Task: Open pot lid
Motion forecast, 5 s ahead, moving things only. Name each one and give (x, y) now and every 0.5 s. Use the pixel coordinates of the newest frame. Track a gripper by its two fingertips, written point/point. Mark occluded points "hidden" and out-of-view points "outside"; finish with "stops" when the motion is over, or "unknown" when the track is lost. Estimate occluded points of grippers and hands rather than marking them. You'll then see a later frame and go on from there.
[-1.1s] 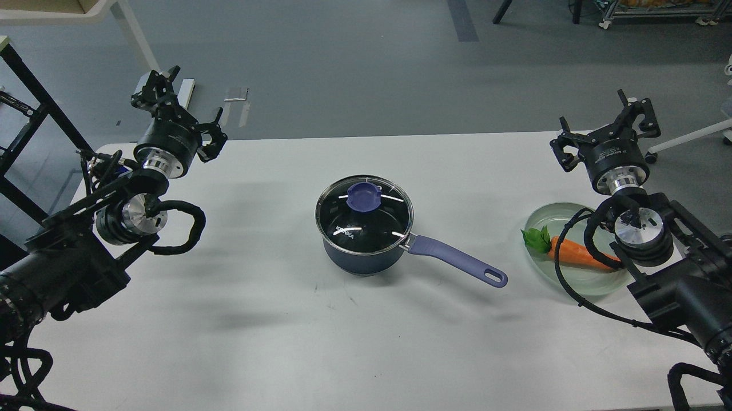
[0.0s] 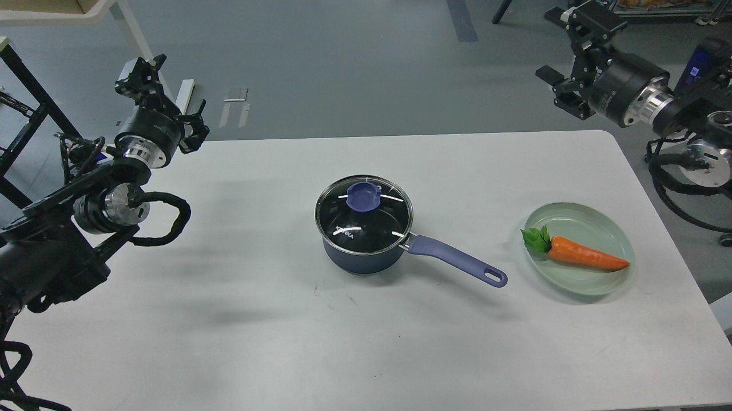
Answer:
glass lid with blue knob: (365, 215) (365, 215) (365, 215) (364, 215) (364, 216) (364, 216) (364, 216) (363, 217) (363, 217) (363, 216) (274, 177)
robot's left gripper: (163, 58)/(200, 99) (154, 48)/(192, 91) (147, 49)/(185, 92) (129, 44)/(169, 88) (137, 32)/(175, 78) (316, 62)/(300, 90) (377, 189)/(346, 161) (384, 211)/(356, 179) (379, 215)/(355, 186) (378, 206)/(365, 190) (275, 165)/(259, 153)
robot's right gripper: (542, 17)/(538, 69) (438, 175)/(473, 166) (426, 261)/(451, 234) (439, 270)/(452, 254) (443, 269)/(450, 260) stops

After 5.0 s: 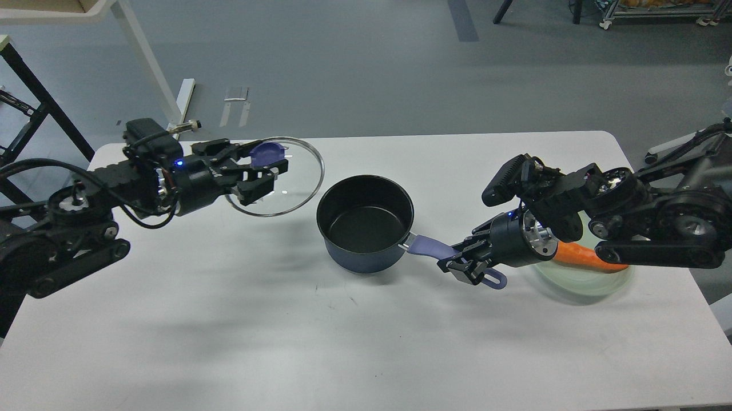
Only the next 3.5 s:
glass lid with blue knob: (274, 177) (207, 209) (181, 225) (161, 239) stops
robot's left gripper: (275, 165)/(259, 153) (176, 216)/(158, 206) (172, 229)/(150, 215) (170, 224)/(133, 206) (139, 138)/(103, 148) (159, 63)/(158, 103) (195, 58)/(216, 102) (167, 70)/(203, 108)
robot's right gripper: (442, 264)/(450, 255) (445, 262)/(452, 253) (444, 262)/(452, 251) (440, 267)/(459, 244) (430, 124)/(466, 117) outside outside/(605, 22) (634, 47)/(575, 78)

